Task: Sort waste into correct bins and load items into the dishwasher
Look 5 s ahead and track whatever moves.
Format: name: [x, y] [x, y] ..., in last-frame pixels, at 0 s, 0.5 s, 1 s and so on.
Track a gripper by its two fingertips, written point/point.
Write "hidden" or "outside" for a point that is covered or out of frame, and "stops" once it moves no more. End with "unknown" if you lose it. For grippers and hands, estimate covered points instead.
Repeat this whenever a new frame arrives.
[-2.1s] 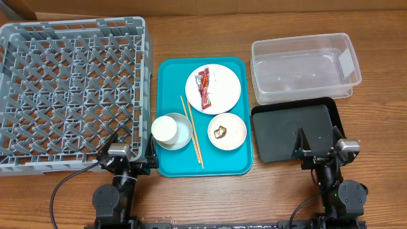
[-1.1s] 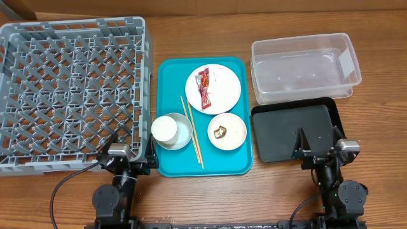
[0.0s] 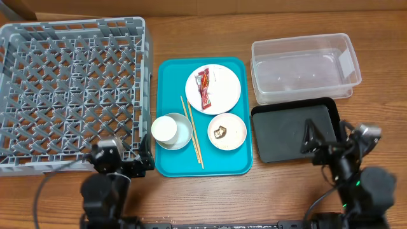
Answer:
red snack wrapper: [203, 88] [203, 88] [203, 88] [203, 88] [203, 88] [212, 77] [253, 48] hidden hidden hidden hidden
crumpled white napkin: [218, 81] [218, 81] [218, 81] hidden hidden hidden [223, 91] hidden hidden hidden [228, 81]
robot's left gripper: [113, 139]/[146, 135] [110, 141]/[144, 134] [99, 150]/[133, 138] [88, 155]/[121, 138] stops
robot's right gripper: [308, 117]/[341, 119] [300, 92]/[333, 98] [268, 75]/[300, 74] [203, 69]/[231, 59] [196, 93]/[221, 84] [211, 91]/[214, 90] [267, 49]/[270, 49] [265, 42]/[285, 45] [210, 75]/[231, 68] [219, 93]/[228, 90] [234, 71]/[234, 71]

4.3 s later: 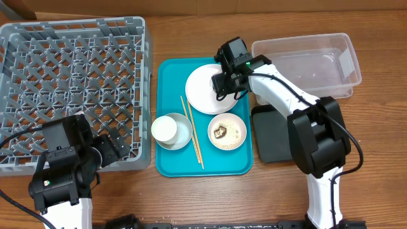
crumpled white napkin: hidden [220, 81] [253, 81] [277, 81] [275, 81] hidden [275, 81] stops
small pink bowl: [227, 132] [227, 132] [227, 132] [227, 132] [227, 132] [227, 132] [227, 132] [227, 132] [227, 132] [233, 137] [235, 130]
robot's left gripper: [89, 155]/[121, 139] [89, 155]/[121, 139] [89, 155]/[121, 139] [89, 155]/[121, 139] [94, 146]/[128, 136] [97, 143]/[131, 136] stops
robot's right gripper: [215, 89]/[229, 84] [225, 94]/[226, 94] [282, 50]/[282, 50] [280, 58]/[301, 63] [291, 75]/[314, 82] [250, 100]/[273, 96] [204, 134]/[219, 128] [206, 141]/[213, 138] [208, 143]/[214, 142] [215, 144]/[217, 143] [216, 135]/[217, 135]

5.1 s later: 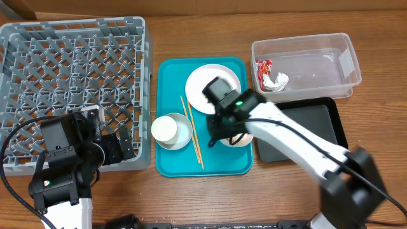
small pink bowl: [236, 129] [266, 107] [270, 115] [290, 110] [305, 109] [305, 109] [306, 107] [306, 105] [305, 102] [302, 104] [292, 114]
white rice: [237, 132] [272, 113] [280, 126] [293, 132] [299, 134] stops
robot's right gripper: [219, 129]/[219, 129] [255, 102]/[255, 102] [269, 109]/[269, 109] [295, 102]/[295, 102] [311, 98]/[311, 98] [314, 97]/[314, 97] [315, 95]/[315, 95] [314, 93]/[314, 94] [312, 95]/[312, 95] [306, 97]/[306, 97] [292, 110]/[292, 110]

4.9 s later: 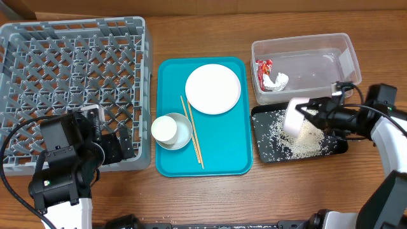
small pink bowl: [296, 117] [275, 101] [237, 92] [214, 88] stops
white cup: [165, 130] [165, 130] [165, 130] [165, 130] [165, 130] [165, 130] [167, 131] [183, 119] [242, 69] [233, 76] [226, 76]
robot's left gripper: [97, 143]/[131, 136] [97, 142]/[131, 136] [97, 142]/[131, 136] [97, 142]/[131, 136] [97, 142]/[131, 136] [98, 142]/[132, 135] [98, 141]/[132, 135] [100, 141]/[133, 134] [129, 123]/[158, 122] [188, 83]/[201, 97] [214, 76]/[219, 100]
robot's right gripper: [295, 109]/[295, 109] [263, 102]/[263, 102] [214, 87]/[214, 87] [205, 101]/[211, 96] [202, 93]/[218, 82] [181, 114]/[197, 107] [173, 130]/[184, 125] [189, 131]/[189, 131] [253, 74]/[253, 74] [244, 81]/[244, 81] [236, 81]/[236, 81]

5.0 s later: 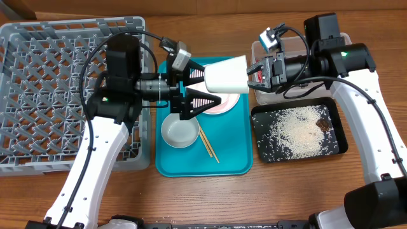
white cup: [226, 76] [222, 78] [220, 78] [198, 80] [140, 97] [80, 127] [85, 129] [86, 124] [87, 120] [94, 126] [94, 124]
robot's left gripper: [214, 76]/[219, 100] [217, 65]/[222, 90] [219, 72]/[222, 87] [200, 76]/[209, 84] [126, 102]/[142, 97] [67, 133]/[86, 121] [73, 133]/[91, 122] [74, 124]/[92, 113] [74, 120]/[91, 108] [78, 128]/[104, 110] [136, 103]/[138, 102]
robot's right gripper: [236, 81]/[236, 81] [229, 85]/[229, 85] [229, 85]/[229, 85] [240, 82]/[247, 86] [296, 89]/[311, 97] [306, 92]/[322, 100] stops

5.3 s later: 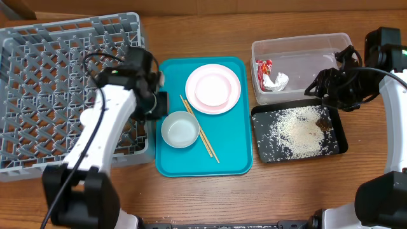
grey bowl: [180, 130] [180, 130] [180, 130] [180, 130] [180, 130] [180, 130] [180, 130] [175, 122] [153, 80] [122, 45] [105, 43]
robot's left gripper: [162, 116]/[162, 116] [151, 138]/[152, 138] [148, 138]/[148, 138] [144, 144]/[146, 144] [155, 130]/[156, 130] [181, 109]/[211, 115] [197, 127]/[208, 129] [198, 137]/[198, 137] [167, 82]/[167, 82] [121, 44]/[121, 44] [108, 52]/[108, 52]
robot's right gripper: [306, 94]/[322, 102] [306, 94]/[322, 102] [306, 94]/[322, 102] [306, 94]/[322, 102] [306, 94]/[322, 102] [303, 93]/[329, 105] stops

